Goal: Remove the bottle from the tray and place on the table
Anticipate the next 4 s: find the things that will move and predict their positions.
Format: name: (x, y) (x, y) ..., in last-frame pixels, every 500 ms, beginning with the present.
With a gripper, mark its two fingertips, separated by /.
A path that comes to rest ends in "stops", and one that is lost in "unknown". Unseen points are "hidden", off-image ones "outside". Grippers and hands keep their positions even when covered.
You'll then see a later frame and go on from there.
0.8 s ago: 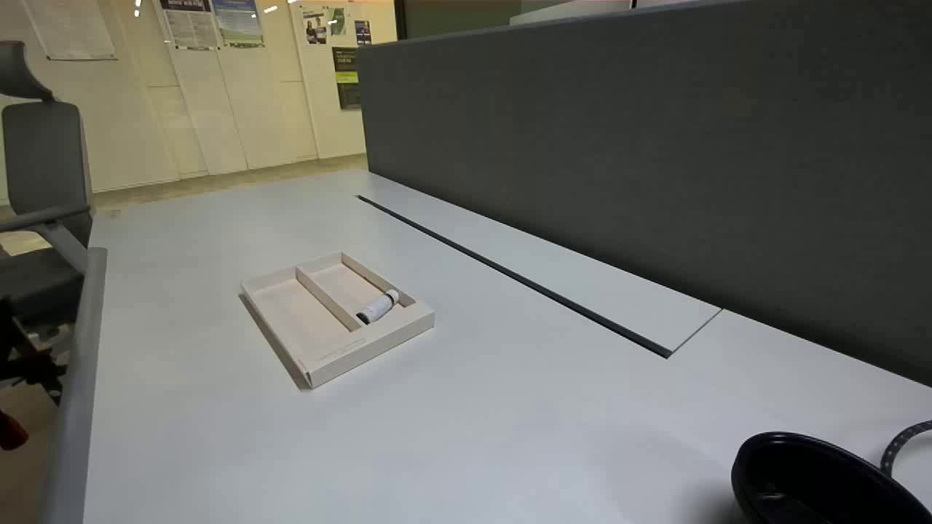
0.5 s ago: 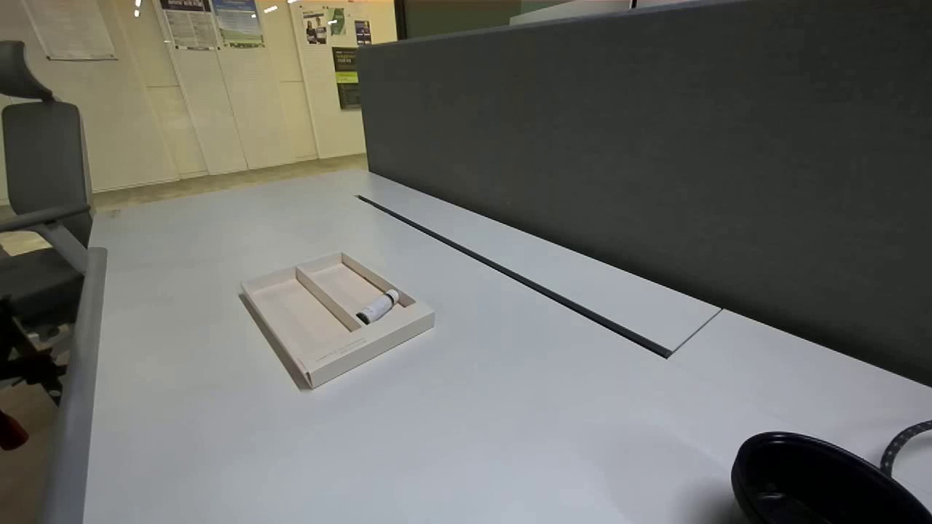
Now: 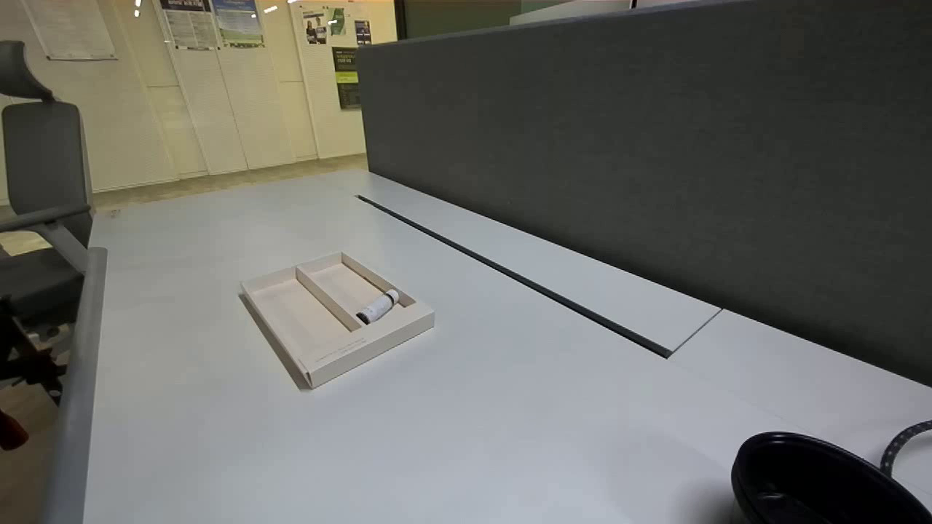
small white bottle: (377, 307) (377, 307) (377, 307) (377, 307) (377, 307) (376, 308) (374, 309) (378, 309) (396, 277)
black robot gripper: outside (271, 98)/(303, 80) (300, 141)/(337, 141) (335, 193)/(377, 211) (359, 231)/(399, 252) (357, 246)/(395, 264) (354, 262)/(392, 275) (367, 296)/(386, 305) (388, 271)/(403, 280)

